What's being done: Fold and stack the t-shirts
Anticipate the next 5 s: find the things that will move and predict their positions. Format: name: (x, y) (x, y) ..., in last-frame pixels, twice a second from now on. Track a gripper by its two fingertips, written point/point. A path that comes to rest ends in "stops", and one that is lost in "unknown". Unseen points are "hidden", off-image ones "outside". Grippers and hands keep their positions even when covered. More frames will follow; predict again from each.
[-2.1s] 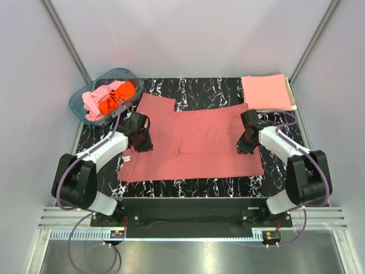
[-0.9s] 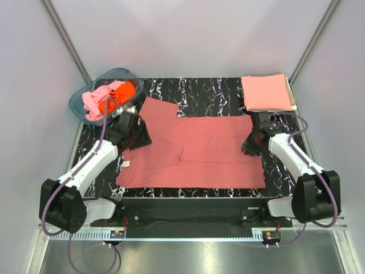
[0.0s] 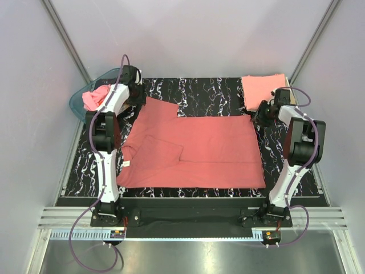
salmon-red t-shirt: (188, 150) (188, 150) (188, 150) (188, 149) (188, 149) (189, 150) (192, 153) (193, 159) (193, 161) stops
robot's left gripper: (137, 105)/(145, 104) (141, 109)/(149, 109) (141, 110)/(149, 111) (144, 110)/(144, 110) (147, 102)/(147, 102) (143, 107)/(143, 107) (138, 116)/(138, 116) (137, 132)/(137, 132) (135, 142)/(135, 142) (133, 148)/(133, 148) (135, 155)/(135, 155)
robot's right gripper: (251, 121)/(257, 124) (249, 117)/(254, 121) (247, 116)/(253, 119) (249, 117)/(249, 117) (250, 117)/(250, 117) (253, 120)/(253, 120) (259, 121)/(259, 121) (263, 136)/(263, 136) (264, 147)/(264, 147) (264, 152)/(264, 152) (263, 155)/(268, 161)

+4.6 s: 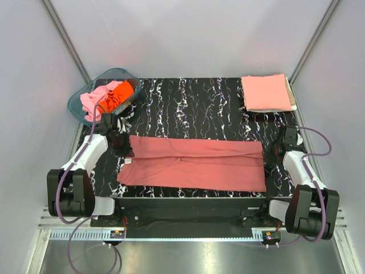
robot's left gripper: (133, 155)/(133, 155) (135, 157)/(135, 157) (133, 158)/(133, 158) (134, 164)/(134, 164) (133, 149)/(133, 149) (133, 164)/(134, 164) (124, 132)/(128, 131) (133, 136)/(134, 136) (130, 142)/(130, 142) (128, 140)/(128, 140) (136, 127)/(137, 127)
robot's right gripper: (264, 155)/(264, 155) (264, 152)/(269, 158) (262, 153)/(266, 158) (260, 149)/(264, 153) (260, 147)/(264, 151) (260, 147)/(264, 151) (256, 146)/(259, 149) (253, 145)/(255, 148) (254, 147)/(255, 148) (255, 147)/(256, 148) (261, 144)/(264, 146)

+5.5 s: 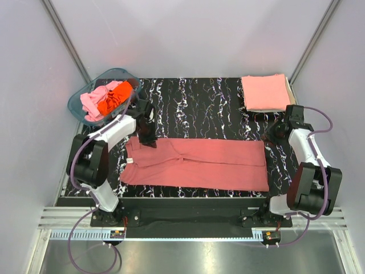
salmon-red t-shirt: (195, 163) (195, 161) (206, 146) (207, 144) (207, 144) (199, 148) (197, 150) (197, 150) (206, 142) stops
robot's left gripper: (155, 147)/(156, 147) (159, 146)/(159, 146) (178, 113)/(179, 113) (196, 105)/(197, 105) (211, 151)/(212, 152) (190, 162)/(191, 162) (169, 125)/(170, 125) (168, 123)/(169, 123) (188, 105)/(191, 105) (187, 100)/(189, 99) (190, 146)/(191, 146)
robot's right gripper: (261, 137)/(264, 140) (263, 130)/(266, 133) (266, 121)/(269, 124) (264, 117)/(266, 120) (262, 117)/(264, 121) (261, 120)/(263, 123) (259, 120)/(262, 124) (257, 120)/(260, 124) (254, 118)/(257, 122) (253, 120)/(256, 124) (253, 123)/(255, 126)

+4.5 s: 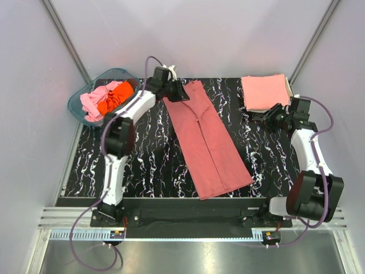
salmon-red t-shirt: (206, 141) (206, 141) (204, 140) (204, 140) (201, 140) (190, 135) (185, 134) stops
robot's left gripper: (187, 99)/(189, 99) (191, 145)/(192, 145) (169, 143)/(170, 142) (177, 135)/(178, 135) (188, 149)/(189, 149) (170, 140)/(171, 140) (166, 168)/(167, 168) (161, 183)/(161, 183) (160, 182)/(161, 182) (159, 180)/(161, 180) (157, 180)/(160, 180)
robot's right gripper: (253, 119)/(256, 123) (253, 123)/(255, 126) (253, 124)/(255, 127) (251, 127)/(254, 131) (251, 128)/(253, 131) (238, 138)/(238, 139) (213, 169)/(213, 169) (213, 178)/(213, 178) (214, 179)/(214, 179) (212, 181)/(212, 181) (214, 184)/(214, 184)

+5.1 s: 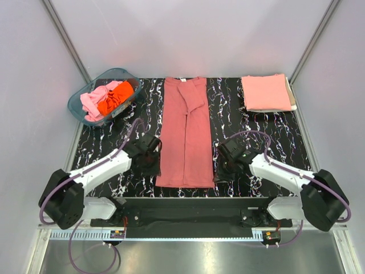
salmon-red t-shirt: (185, 134) (185, 134) (185, 134) (186, 135) (186, 128) (186, 121) (186, 114) (185, 111) stops
robot's left gripper: (156, 175)/(160, 174) (151, 180)/(158, 179) (157, 181)/(157, 181) (161, 181)/(161, 181) (165, 160)/(165, 160) (167, 134)/(167, 134) (165, 117)/(165, 117) (163, 109)/(163, 109) (158, 111)/(160, 110) (166, 113)/(168, 112) (163, 113)/(165, 112)
robot's right gripper: (214, 180)/(216, 181) (212, 182)/(217, 184) (211, 183)/(214, 184) (215, 182)/(215, 182) (210, 163)/(210, 163) (210, 135)/(210, 135) (210, 116)/(210, 116) (207, 108)/(207, 108) (209, 105)/(211, 105) stops

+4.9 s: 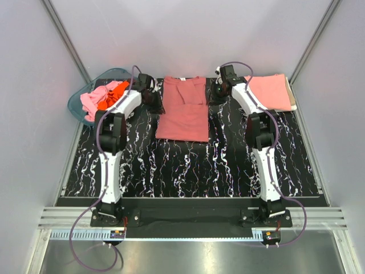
salmon-red t-shirt: (184, 110) (184, 110) (184, 110) (184, 110) (184, 110) (184, 110) (184, 110) (184, 110) (187, 119) (191, 141) (192, 140)
robot's left gripper: (163, 113)/(165, 112) (168, 135)/(169, 135) (165, 143)/(167, 142) (154, 139)/(159, 137) (157, 141)/(157, 141) (154, 142)/(158, 139) (154, 141)/(158, 139) (157, 139)/(159, 138) (163, 147)/(163, 147) (171, 177)/(171, 177) (169, 165)/(169, 165)
robot's right gripper: (207, 104)/(210, 105) (199, 128)/(200, 128) (203, 138)/(204, 139) (206, 140)/(210, 142) (207, 141)/(209, 142) (208, 142)/(208, 142) (208, 142)/(208, 142) (208, 141)/(208, 141) (214, 147)/(214, 147) (228, 167)/(228, 167) (229, 158)/(229, 158)

